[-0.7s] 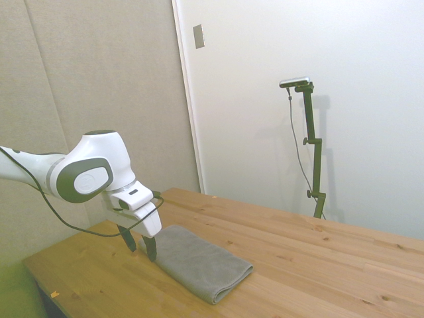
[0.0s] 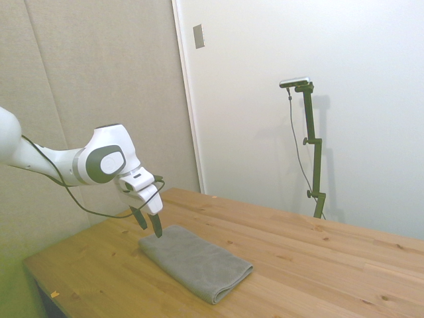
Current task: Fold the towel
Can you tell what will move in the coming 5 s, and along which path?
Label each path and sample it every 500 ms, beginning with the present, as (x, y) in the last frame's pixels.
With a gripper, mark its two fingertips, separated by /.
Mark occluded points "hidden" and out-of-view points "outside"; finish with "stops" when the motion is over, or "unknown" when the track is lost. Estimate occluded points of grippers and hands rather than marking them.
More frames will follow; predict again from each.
gray towel: (195, 261) (195, 261) (195, 261) (195, 261) (195, 261) (195, 261) (195, 260) (195, 259) (193, 256) (192, 251) (203, 254)
gripper: (160, 237)/(146, 229) (152, 227)/(145, 225) (155, 221)/(150, 223) (156, 226)/(151, 230) (159, 230)/(154, 234) (162, 232)/(157, 239) (163, 231)/(160, 235) (162, 230)/(161, 231) (162, 218)/(162, 218) (165, 210)/(165, 210) (194, 215)/(194, 215)

